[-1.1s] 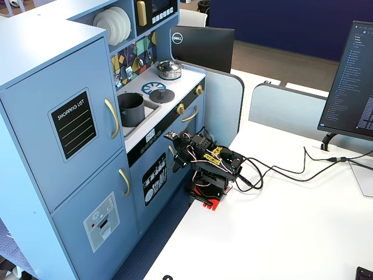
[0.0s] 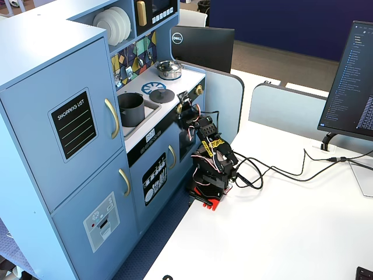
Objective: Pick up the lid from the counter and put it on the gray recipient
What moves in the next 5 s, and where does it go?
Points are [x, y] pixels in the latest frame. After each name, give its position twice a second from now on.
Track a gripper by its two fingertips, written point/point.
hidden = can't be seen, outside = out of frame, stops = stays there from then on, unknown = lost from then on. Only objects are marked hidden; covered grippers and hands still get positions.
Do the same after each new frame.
gray pot lid: [161, 96] [161, 96] [161, 96] [162, 96] [161, 96] [163, 91] [155, 88] [141, 88] [133, 92] [130, 97] [130, 98]
black robot gripper: [177, 124]/[179, 124] [168, 98]/[173, 98] [159, 100]/[169, 96] [156, 97]/[166, 93] [158, 94]/[163, 92] [160, 88]/[164, 86] [151, 85]/[156, 83] [138, 85]/[141, 82] [129, 90]/[132, 87] [126, 96]/[128, 92] [124, 98]/[128, 94]

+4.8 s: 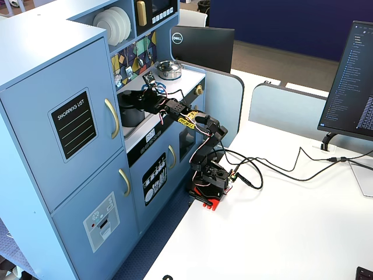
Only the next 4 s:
black robot gripper: [124, 98]/[128, 94] [124, 99]/[128, 95] [120, 104]/[128, 96] [119, 105]/[130, 96] [129, 108]/[139, 98] [151, 133]/[160, 129] [166, 164]/[171, 164] [173, 171]/[175, 171] [173, 171]/[175, 171]

